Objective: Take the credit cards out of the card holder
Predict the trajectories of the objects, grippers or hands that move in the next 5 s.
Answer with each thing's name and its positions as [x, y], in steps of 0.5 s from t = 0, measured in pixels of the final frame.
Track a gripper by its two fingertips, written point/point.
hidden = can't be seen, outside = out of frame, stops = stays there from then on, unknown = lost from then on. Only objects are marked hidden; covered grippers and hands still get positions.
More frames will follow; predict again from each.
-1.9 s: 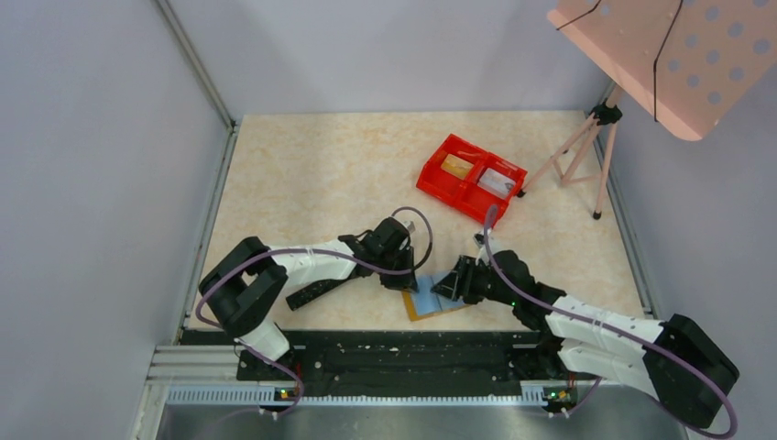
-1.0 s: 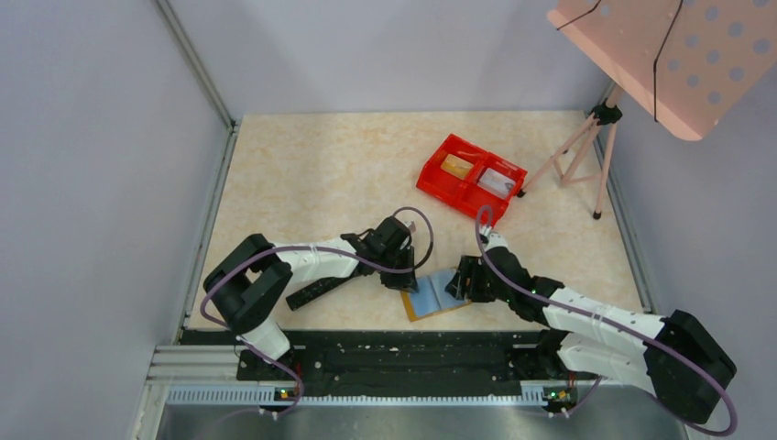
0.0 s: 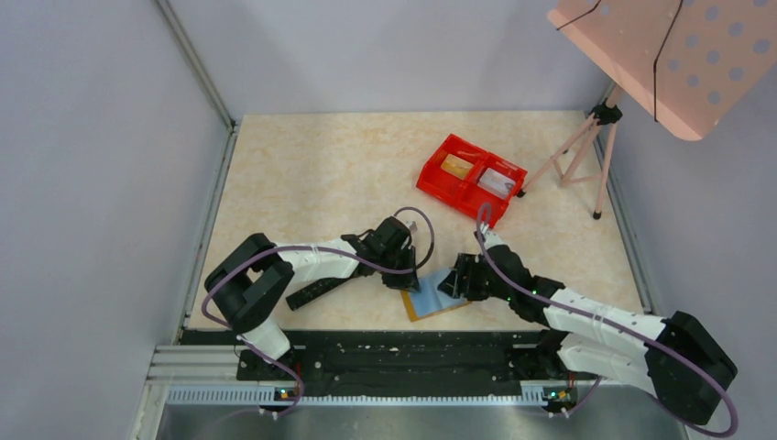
robot's left gripper: [416, 290]/[420, 290] [416, 290]/[420, 290] [407, 266]/[411, 265] [417, 279]/[420, 278] [407, 292]/[411, 292] [408, 291]/[411, 291] [412, 289]/[415, 289] stops
robot's right gripper: [439, 287]/[453, 287] [432, 287]/[443, 287] [421, 300]/[433, 300] [420, 298]/[431, 297] [422, 294]/[434, 294] [432, 286]/[437, 286] [432, 288]/[438, 289] [435, 287]/[440, 287] [432, 291]/[437, 291] [435, 294]/[435, 294] [442, 291]/[442, 291]

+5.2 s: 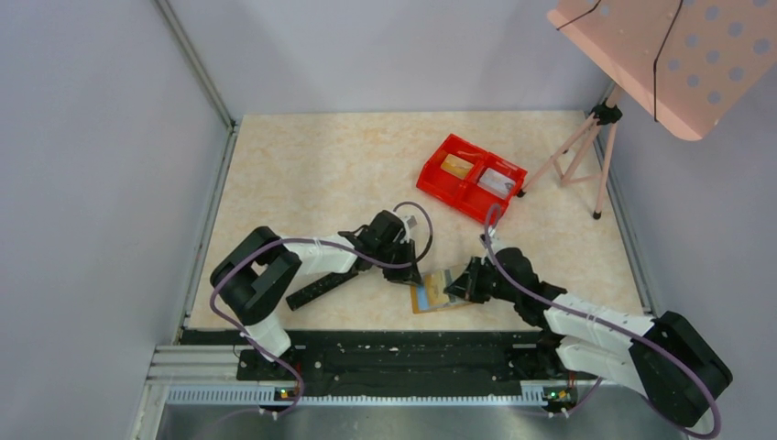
robot's right gripper: [445, 289]/[445, 289] [450, 287]/[450, 287] [454, 287]/[454, 287] [456, 288]/[456, 288] [457, 290]/[458, 290] [455, 287]/[456, 288] [450, 291]/[452, 292] [449, 291]/[449, 291] [451, 286]/[451, 286] [457, 289]/[457, 289] [461, 290]/[461, 290]

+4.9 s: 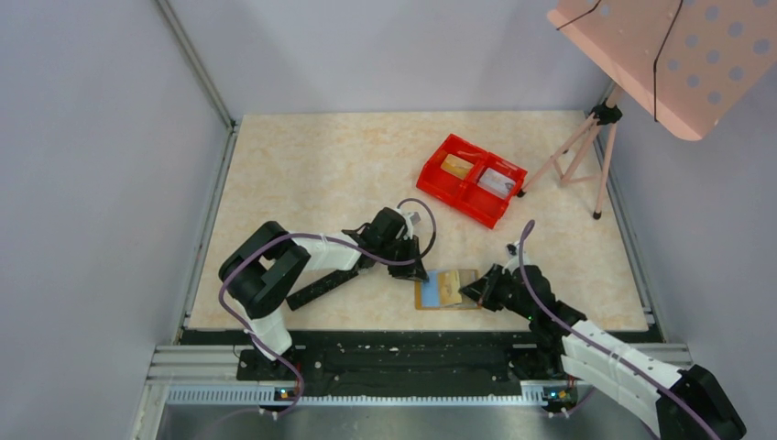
gold credit card: [449, 288] [454, 287] [459, 283] [456, 278] [436, 275] [432, 279] [430, 283] [432, 267] [433, 252] [433, 237] [451, 165]
robot's left gripper: [425, 281]/[428, 281] [425, 281]/[428, 281] [425, 280]/[428, 280] [415, 273]/[426, 273] [420, 261]/[430, 263] [421, 260]/[430, 264] [426, 263]/[426, 263] [426, 246]/[426, 246] [424, 238]/[424, 238] [393, 231]/[418, 230] [346, 226]/[380, 229]
robot's right gripper: [460, 289]/[460, 289] [464, 288]/[464, 288] [470, 280]/[470, 280] [465, 275]/[465, 275] [447, 270]/[447, 270] [440, 271]/[440, 271] [439, 267]/[443, 266] [442, 266]/[448, 266] [443, 262]/[444, 262] [444, 240]/[444, 240] [459, 163]/[459, 163]

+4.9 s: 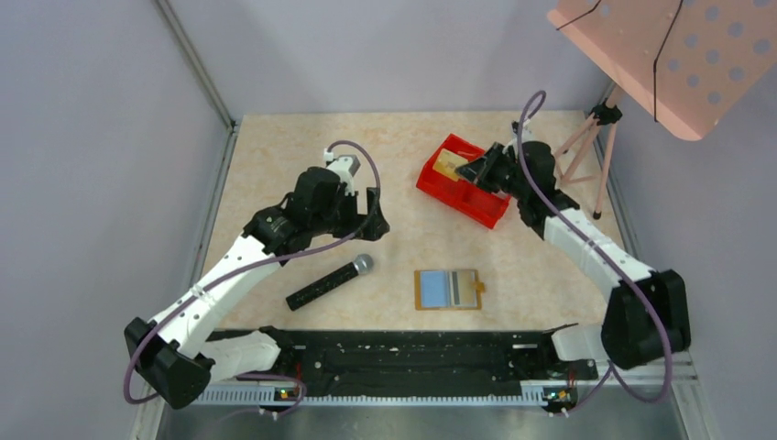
robot's left gripper: [354, 223]/[387, 227] [322, 229]/[359, 233] [323, 230]/[359, 235] [322, 230]/[358, 236] [321, 230]/[357, 236] [321, 229]/[357, 235] [321, 229]/[357, 235] [321, 230]/[356, 236] [339, 235]/[371, 242] [391, 265]/[414, 270] [422, 280]/[429, 280]
robot's right gripper: [458, 170]/[458, 170] [461, 150]/[461, 150] [460, 158]/[460, 158] [459, 158]/[460, 158] [460, 157]/[462, 159] [461, 154]/[464, 156] [464, 153]/[468, 156] [466, 144]/[471, 148] [462, 161]/[467, 164] [466, 247]/[471, 249] [467, 280]/[471, 282]

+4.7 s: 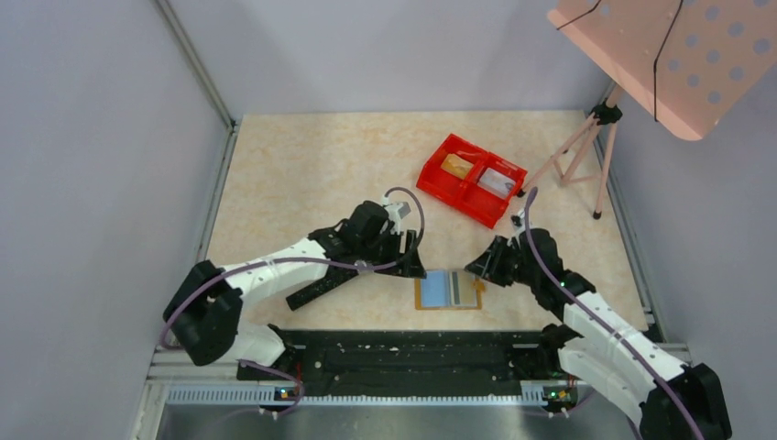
gold credit card: [465, 288] [465, 287] [465, 286] [465, 285] [463, 284] [462, 283] [461, 283] [461, 283] [461, 283] [457, 282] [445, 283]
robot's left gripper: [406, 273]/[426, 276] [428, 282]/[429, 282] [429, 287]/[429, 287] stops
robot's right gripper: [466, 268]/[471, 270] [465, 282]/[469, 284] [463, 285]/[470, 289] [469, 284]/[477, 288] [466, 284]/[472, 287] [462, 281]/[466, 283] [459, 282]/[464, 284] [464, 278]/[470, 281] [462, 277]/[469, 280] [459, 275]/[465, 277] [440, 276]/[445, 277]

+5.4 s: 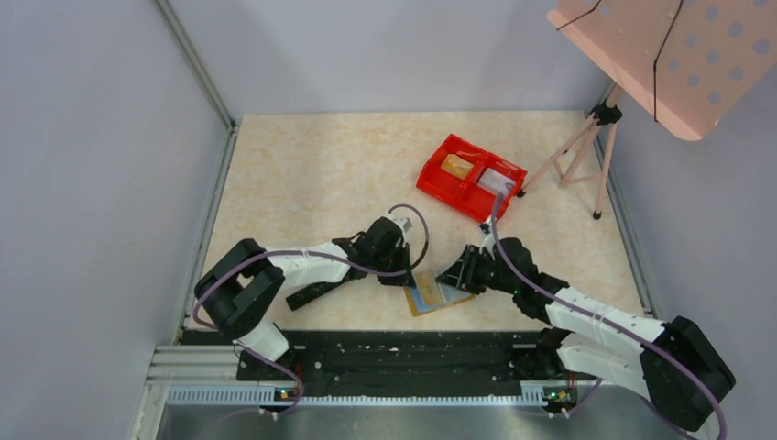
gold credit card: [429, 289] [427, 290] [432, 289] [432, 289] [432, 289] [435, 289] [444, 287] [454, 276] [447, 276] [437, 282] [434, 281]
robot's left gripper: [414, 285]/[415, 285] [413, 282]/[415, 282] [416, 287]/[418, 287] [417, 287]/[418, 287] [417, 287]/[418, 287] [417, 286]/[418, 286] [418, 286]/[419, 286] [416, 286]/[419, 286] [411, 264]/[428, 266] [415, 270]/[429, 275] [429, 269]/[429, 269]
robot's right gripper: [437, 279]/[442, 280] [435, 277]/[440, 278] [433, 281]/[438, 282] [438, 280]/[443, 280] [439, 287]/[443, 287] [444, 285]/[444, 285] [453, 283]/[453, 283] [464, 276]/[464, 276] [456, 269]/[456, 269] [444, 275]/[444, 275] [444, 271]/[444, 271]

